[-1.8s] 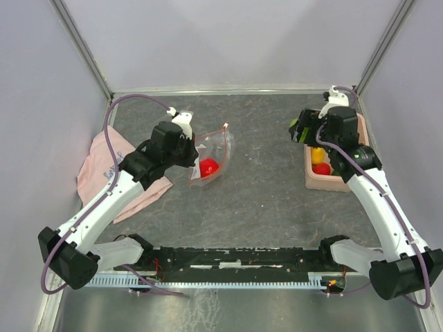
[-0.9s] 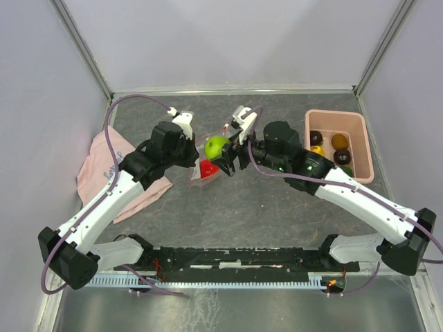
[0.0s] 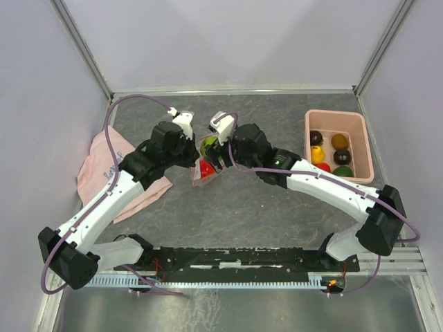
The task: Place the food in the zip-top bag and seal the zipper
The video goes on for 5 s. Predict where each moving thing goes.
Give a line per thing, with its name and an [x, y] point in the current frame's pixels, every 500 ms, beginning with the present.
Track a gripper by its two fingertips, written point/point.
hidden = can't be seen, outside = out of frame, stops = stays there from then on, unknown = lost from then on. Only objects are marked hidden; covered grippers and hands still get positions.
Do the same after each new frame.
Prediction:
green apple: [210, 147] [213, 162] [212, 158] stops
red apple: [206, 168] [198, 169] stops
yellow lemon: [316, 154] [316, 154] [316, 154] hidden [316, 154] [316, 155] [315, 156] [316, 152] [321, 143] [310, 133] [267, 133]
robot's right gripper: [206, 157]/[221, 141] [206, 158]/[223, 140] [227, 150]/[248, 134] [290, 132]/[316, 129] [320, 144]/[343, 151] [312, 148]/[331, 155] [308, 152]/[325, 158] [315, 150]/[323, 153] [322, 142]/[330, 145] [314, 133]/[322, 134] [273, 138]/[280, 136]

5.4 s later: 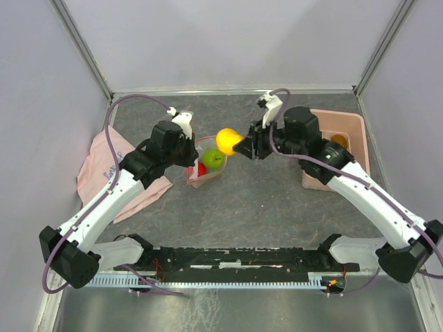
clear zip-top bag: [208, 158] [207, 160] [204, 166] [199, 170] [195, 175] [203, 172] [208, 170] [203, 173] [195, 178] [197, 173] [197, 169]
green apple: [213, 158] [212, 160] [203, 168] [192, 173] [185, 177] [194, 175] [200, 173] [194, 174] [183, 179] [183, 176] [183, 173]
red apple: [197, 169] [197, 170] [194, 184] [190, 192] [194, 196] [199, 193] [199, 191] [194, 194] [188, 199] [186, 195] [185, 193]
yellow lemon: [228, 141] [211, 157] [209, 148] hidden [186, 165] [203, 164] [216, 163] [210, 164] [197, 169] [202, 167] [202, 165]
robot's left gripper: [198, 154]/[198, 154] [199, 155]/[199, 155] [204, 158]/[204, 158] [208, 161]/[208, 161] [209, 162]/[209, 162] [207, 160]/[207, 160] [205, 159]/[205, 159] [207, 160]/[207, 160] [210, 163]/[210, 163] [203, 159]/[203, 159] [200, 157]/[200, 157]
robot's right gripper: [235, 147]/[240, 143] [216, 161]/[222, 157] [216, 150]/[222, 147] [200, 153]/[206, 151] [188, 159]/[194, 157] [197, 153]/[209, 149] [217, 157]/[231, 151] [212, 167]/[222, 162] [206, 171]/[215, 168] [215, 159]/[228, 153] [279, 143]/[299, 141]

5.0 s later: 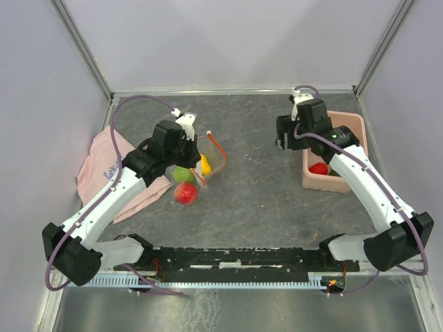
clear zip-top bag: [197, 169] [198, 165] [198, 158] [199, 151] [202, 150] [205, 150] [206, 150] [211, 150] [215, 150] [217, 150] [219, 154]
green apple: [183, 174] [186, 169] [186, 162] [187, 156] [192, 153] [196, 152] [197, 152] [203, 152] [210, 152] [214, 152] [221, 153]
red apple: [185, 193] [186, 188] [188, 181] [190, 175] [191, 172] [195, 171] [195, 171] [197, 170] [201, 168] [203, 167] [206, 168]
yellow lemon: [202, 165] [203, 161] [203, 153] [203, 147] [206, 147] [211, 147] [212, 148] [217, 148] [222, 148] [225, 149] [230, 154]
dark purple plum: hidden [337, 158] hidden [318, 172] [315, 170] [311, 169] [311, 169] [315, 163] [302, 151] [268, 140] [234, 145]
dark mangosteen: hidden [314, 138] [310, 140] hidden hidden [299, 154] [299, 149] [300, 149] [300, 149] [300, 149] hidden
pink plastic bin: [336, 149] [336, 149] [330, 153] [320, 159] [314, 163] stops
red pear-shaped fruit: [318, 169] [318, 169] [312, 172] [300, 177] [293, 181] stops
dark green avocado: [339, 173] [339, 173] [334, 177] [322, 184] [314, 189] stops
robot's left gripper: [200, 157]/[200, 157] [196, 153]/[196, 153] [194, 146]/[194, 146] [194, 140]/[194, 140] [197, 139]/[197, 139] [200, 139]/[200, 139] [203, 139]/[203, 139] [207, 138]/[207, 138] [214, 138]/[214, 138] [217, 137]/[217, 137] [219, 143]/[219, 143]
robot's right gripper: [276, 143]/[296, 140] [318, 145]/[338, 150] [309, 166]/[326, 171] [283, 180]/[300, 183] [301, 149]/[319, 155] [306, 158]/[326, 166] [302, 169]/[319, 175] [308, 161]/[323, 166] [302, 144]/[319, 146] [256, 138]/[270, 135] [224, 150]/[235, 143]

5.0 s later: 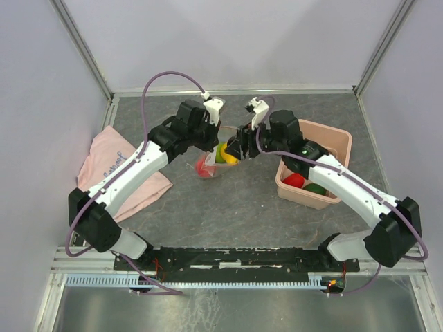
green apple: [221, 153] [217, 155] [215, 155] [214, 154] [217, 152] [223, 150] [223, 150] [212, 154] stops
red apple: [206, 167] [206, 173] [204, 173] [203, 172] [204, 171] [211, 169] [213, 170] [199, 173] [197, 171] stops
yellow lemon: [230, 154] [232, 155] [229, 154] [228, 153] [230, 149] [235, 145] [237, 144] [228, 152] stops
dark purple plum: [235, 145] [225, 153] [223, 158] [222, 160] [223, 160] [226, 159] [228, 158] [218, 162] stops
robot's left gripper: [219, 143]/[219, 143] [220, 144]/[220, 144] [220, 143]/[220, 143] [218, 143]/[218, 143] [218, 144]/[218, 144] [213, 145]/[216, 146] [213, 143]/[213, 143] [208, 140]/[208, 140] stops
robot's right gripper: [226, 149]/[237, 142] [218, 155]/[229, 148] [217, 158]/[231, 150] [235, 141]/[252, 133] [242, 142]/[243, 142] [246, 130]/[246, 130] [250, 128]/[250, 128] [248, 132]/[259, 128] [291, 128]/[308, 128] [300, 141]/[318, 146] [297, 142]/[313, 151]

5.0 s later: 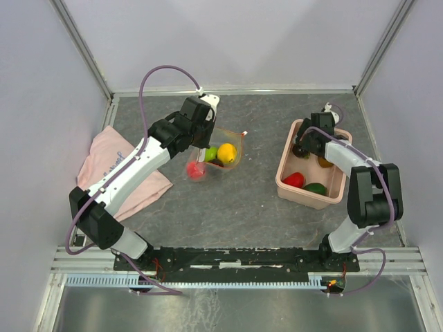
dark mangosteen: [300, 149] [302, 149] [304, 148] [296, 137] [266, 139] [232, 146] [226, 150] [225, 155] stops
robot's left gripper: [207, 139]/[207, 139] [208, 138]/[208, 138] [210, 137]/[210, 137] [213, 139]/[213, 139] [214, 138]/[214, 138] [215, 138]/[215, 138] [219, 138]/[219, 138] [218, 139]/[218, 139] stops
robot's right gripper: [297, 141]/[313, 149] [296, 148]/[311, 156] [298, 148]/[311, 154] [295, 139]/[310, 143] [257, 140]/[272, 137] [227, 153]/[239, 146] [221, 154]/[235, 147] [222, 151]/[240, 144] [256, 135]/[279, 129] [301, 143]/[326, 144] [311, 150]/[333, 152]

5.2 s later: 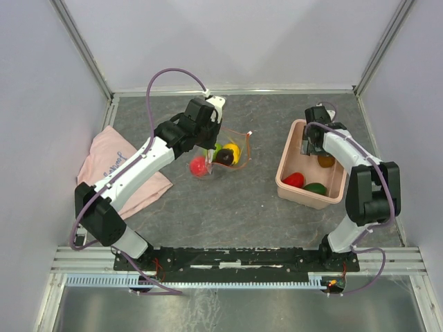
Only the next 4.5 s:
brown kiwi: [325, 160] [324, 159] [317, 156] [316, 151] [288, 139] [247, 135] [224, 147] hidden [202, 158] [201, 157]
robot's right gripper: [312, 154]/[332, 156] [313, 157]/[331, 161] [311, 156]/[324, 160] [310, 150]/[324, 154] [282, 138]/[296, 140] [241, 141]/[253, 138] [217, 155]/[228, 151] [211, 156]/[226, 152] [222, 153]/[239, 147] [261, 170]/[284, 164]

